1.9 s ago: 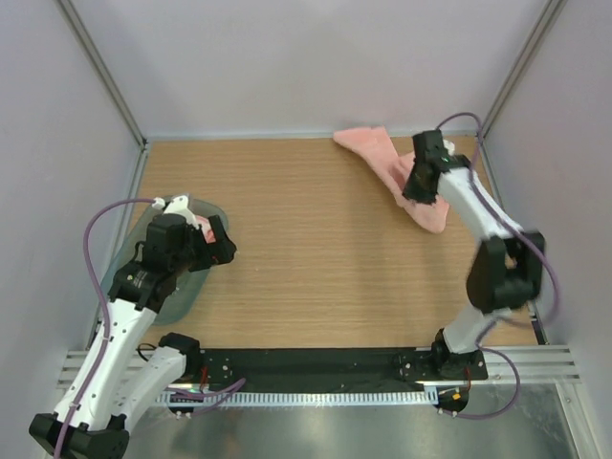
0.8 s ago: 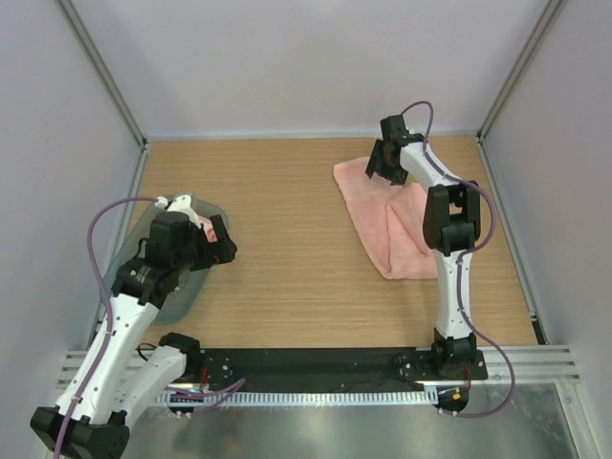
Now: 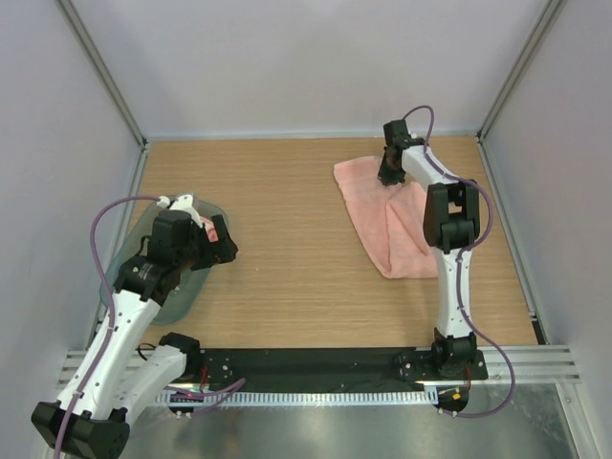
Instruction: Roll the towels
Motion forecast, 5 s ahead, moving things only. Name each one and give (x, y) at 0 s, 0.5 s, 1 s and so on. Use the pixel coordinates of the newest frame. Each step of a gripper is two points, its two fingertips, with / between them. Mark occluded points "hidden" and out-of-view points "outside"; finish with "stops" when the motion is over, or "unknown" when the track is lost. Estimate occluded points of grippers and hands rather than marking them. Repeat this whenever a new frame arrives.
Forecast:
large pink towel: (394, 216) (393, 221) (358, 281) (350, 296) (350, 296) (350, 296) (350, 296) (353, 291) (351, 291) (350, 287) (367, 273)
robot's left gripper: (202, 254)/(236, 247) (202, 254)/(236, 247) (203, 255)/(236, 246) (248, 267)/(272, 264) (259, 317)/(276, 313) (273, 321)/(285, 316) (284, 315)/(285, 315) (282, 307)/(282, 307) (279, 308)/(279, 308) (276, 307)/(276, 307) (267, 284)/(267, 283)
robot's right gripper: (385, 184)/(385, 184) (378, 178)/(378, 178) (329, 262)/(351, 257) (322, 245)/(348, 241) (323, 252)/(348, 247) (331, 258)/(357, 254) (358, 256)/(386, 256) (372, 256)/(402, 259) (367, 258)/(396, 263) (378, 251)/(379, 251) (469, 193)/(473, 198)

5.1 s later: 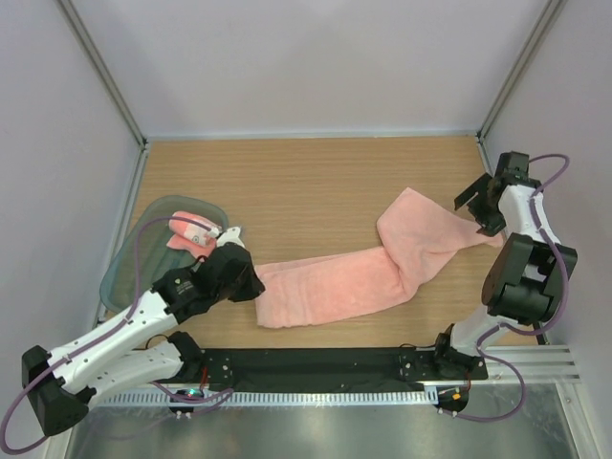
large pink towel: (373, 269) (373, 269) (373, 269) (373, 269) (358, 238) (348, 201) (341, 211) (335, 223) (337, 225) (344, 230) (347, 237)
robot's left gripper: (262, 286)/(263, 286) (257, 295)/(257, 295) (260, 299)/(260, 299) (262, 297)/(262, 297) (250, 236)/(251, 236) (237, 171)/(237, 171) (206, 259)/(236, 251) (234, 249)/(256, 238) (256, 271)/(276, 262) (252, 275)/(271, 268) (235, 280)/(257, 272)
robot's right gripper: (458, 209)/(478, 230) (410, 175)/(435, 188) (398, 187)/(422, 194) (407, 193)/(413, 194) (405, 178)/(405, 178) (492, 139)/(493, 140) (466, 225)/(483, 253) (405, 184)/(424, 200) (414, 194)/(433, 208) (425, 174)/(444, 188) (442, 175)/(462, 191)

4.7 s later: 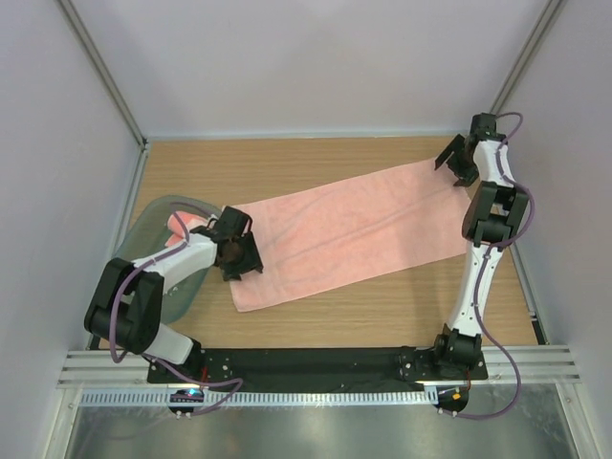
large pink towel: (348, 233) (346, 239) (347, 238) (347, 241) (348, 246) stops
small pink patterned towel roll: (193, 235) (189, 235) (184, 235) (170, 233) stops
robot's left gripper: (241, 278)/(260, 271) (232, 266)/(258, 257) (226, 238)/(250, 230) (205, 215)/(228, 207) (206, 211)/(231, 202) (221, 279)/(246, 270) (211, 319)/(238, 302) (214, 316)/(236, 302) (228, 303)/(229, 302) (242, 293)/(242, 293) (243, 293)/(243, 292)
robot's right gripper: (437, 170)/(456, 184) (427, 173)/(450, 189) (406, 228)/(427, 246) (405, 233)/(426, 251) (408, 250)/(429, 270) (429, 216)/(452, 237) (418, 225)/(441, 244) (416, 226)/(439, 244) (444, 228)/(470, 252) (493, 262)/(508, 292) (486, 272)/(495, 295)

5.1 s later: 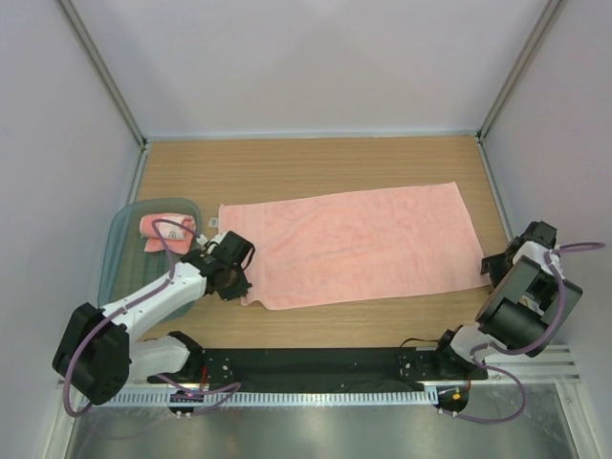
large pink towel: (352, 248) (352, 247) (354, 249) (357, 248) (354, 239) (352, 231) (349, 225) (346, 221) stops
robot's left gripper: (242, 293)/(243, 293) (241, 291)/(242, 291) (236, 284)/(237, 284) (232, 288)/(232, 288) (234, 264)/(234, 264) (229, 236)/(230, 236) (230, 208)/(230, 207) (221, 205)/(221, 205) (225, 203)/(225, 203) (209, 205)/(233, 190) (232, 230)/(256, 220)
robot's right gripper: (485, 274)/(492, 293) (487, 278)/(488, 278) (494, 272)/(494, 273) (498, 281)/(498, 281) (487, 258)/(487, 258) (489, 209)/(489, 210) (469, 195)/(469, 195) (470, 186)/(470, 186) (461, 185)/(461, 185) (454, 169)/(466, 193) (412, 214)/(412, 214)

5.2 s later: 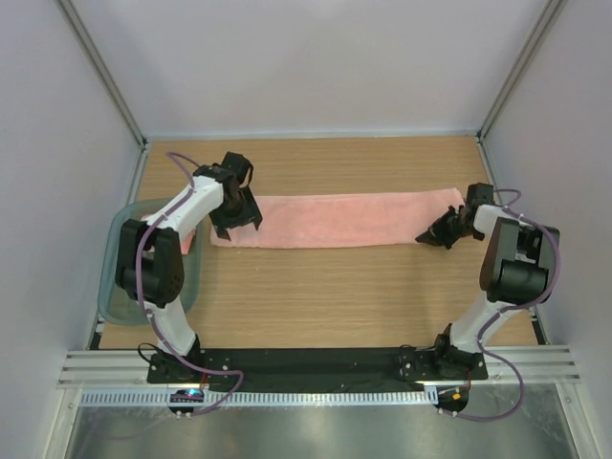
large pink towel: (342, 220) (363, 226) stops
robot's left gripper: (232, 238)/(256, 228) (236, 241)/(258, 232) (237, 244)/(259, 236) (231, 239)/(255, 231) (230, 253)/(253, 246) (244, 248)/(248, 247) stops
robot's right gripper: (419, 239)/(419, 239) (449, 250)/(449, 250) (411, 211)/(411, 211) (285, 249)/(285, 249) (269, 250)/(269, 250) (272, 254)/(272, 254) (319, 246)/(319, 246) (397, 243)/(397, 243) (459, 252)/(459, 252) (475, 241)/(475, 241) (482, 246)/(482, 246)

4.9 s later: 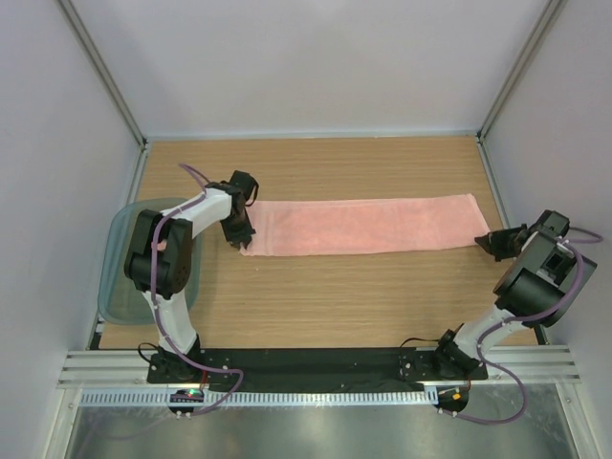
large pink towel: (364, 227) (364, 227) (363, 227) (362, 227) (362, 227) (362, 227) (362, 227) (361, 228) (352, 226) (340, 223) (329, 219)
robot's left gripper: (242, 248)/(244, 247) (241, 248)/(244, 248) (226, 245)/(250, 238) (215, 258)/(246, 253) (216, 258)/(246, 254) (215, 257)/(245, 254) (215, 257)/(245, 254) (215, 257)/(245, 254) (212, 257)/(243, 253) (206, 259)/(238, 254) (199, 257)/(231, 250)
robot's right gripper: (478, 240)/(478, 240) (493, 256)/(493, 256) (498, 229)/(504, 251) (494, 235)/(501, 258) (484, 237)/(490, 262) (489, 232)/(493, 258) (487, 230)/(490, 245) (487, 242)/(487, 244) (506, 226)/(507, 228) (437, 162)/(438, 164) (346, 149)/(348, 150)

